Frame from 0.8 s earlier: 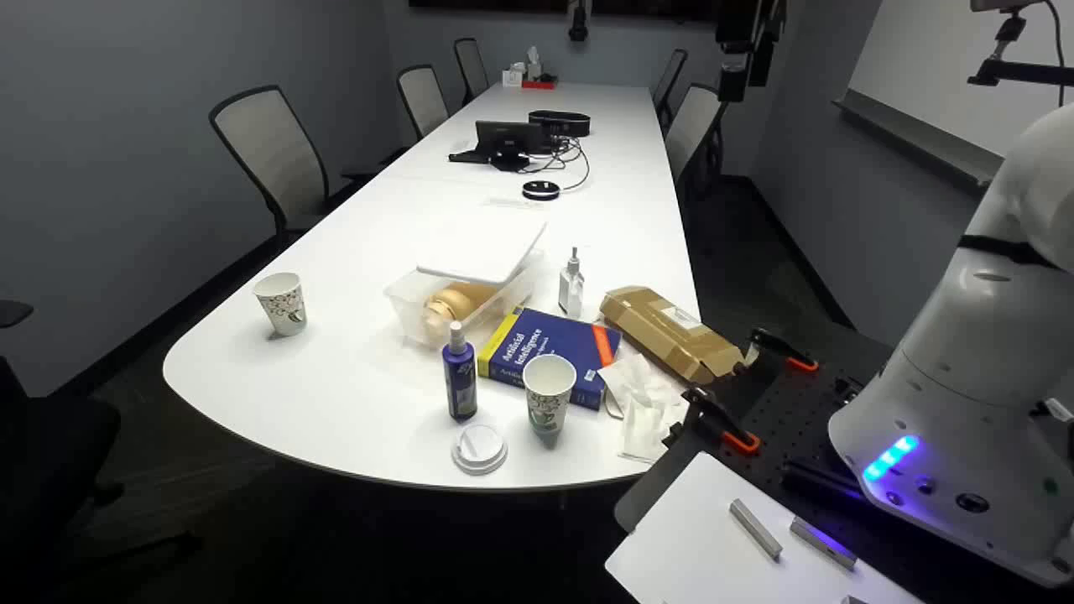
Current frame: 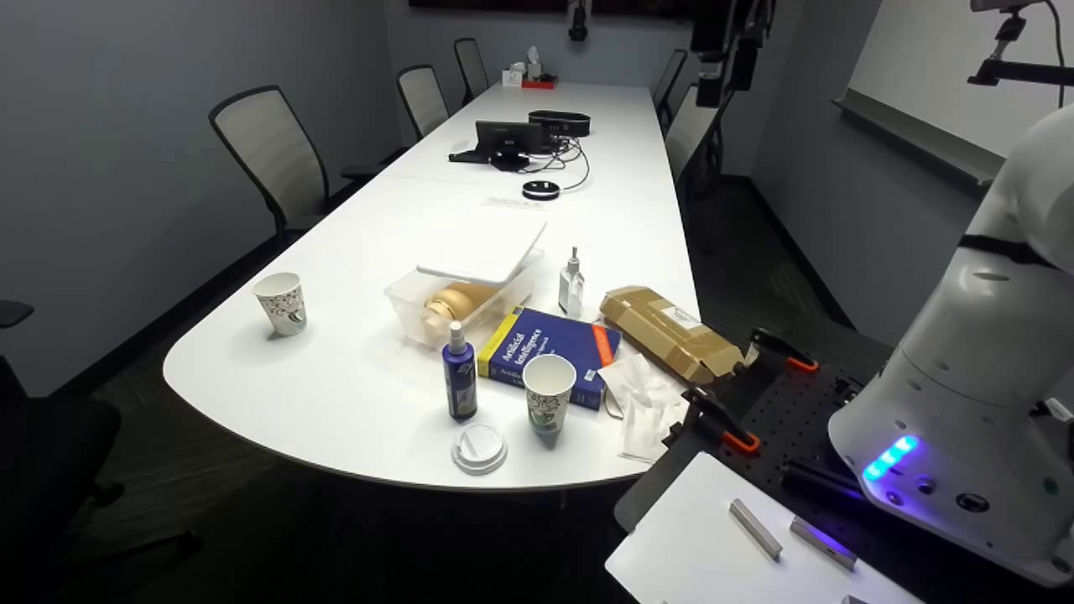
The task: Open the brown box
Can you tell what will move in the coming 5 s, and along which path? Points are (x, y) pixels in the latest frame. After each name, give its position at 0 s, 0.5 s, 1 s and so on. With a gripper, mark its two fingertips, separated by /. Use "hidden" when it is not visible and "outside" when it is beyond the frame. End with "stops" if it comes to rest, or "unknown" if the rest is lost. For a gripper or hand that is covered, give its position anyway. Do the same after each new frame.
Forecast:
gripper: (733, 90)/(705, 105) (665, 137)/(621, 166) (664, 206)/(622, 238) (679, 269)/(642, 301) (673, 310)/(641, 343) (669, 322)/(641, 354) (671, 326)/(644, 359) (673, 325)/(646, 358) (675, 314)/(649, 346) (663, 296)/(638, 329) (655, 282)/(630, 314)

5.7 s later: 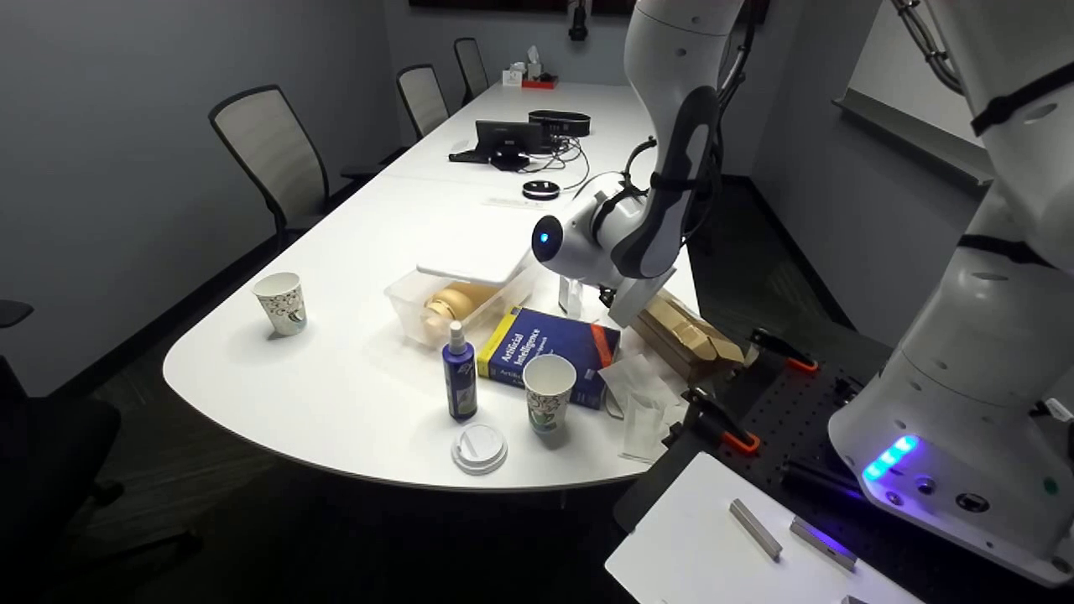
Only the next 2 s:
gripper: (662, 272)/(635, 303) (674, 264)/(647, 297) (685, 254)/(657, 287) (688, 238)/(659, 271) (686, 238)/(652, 268)

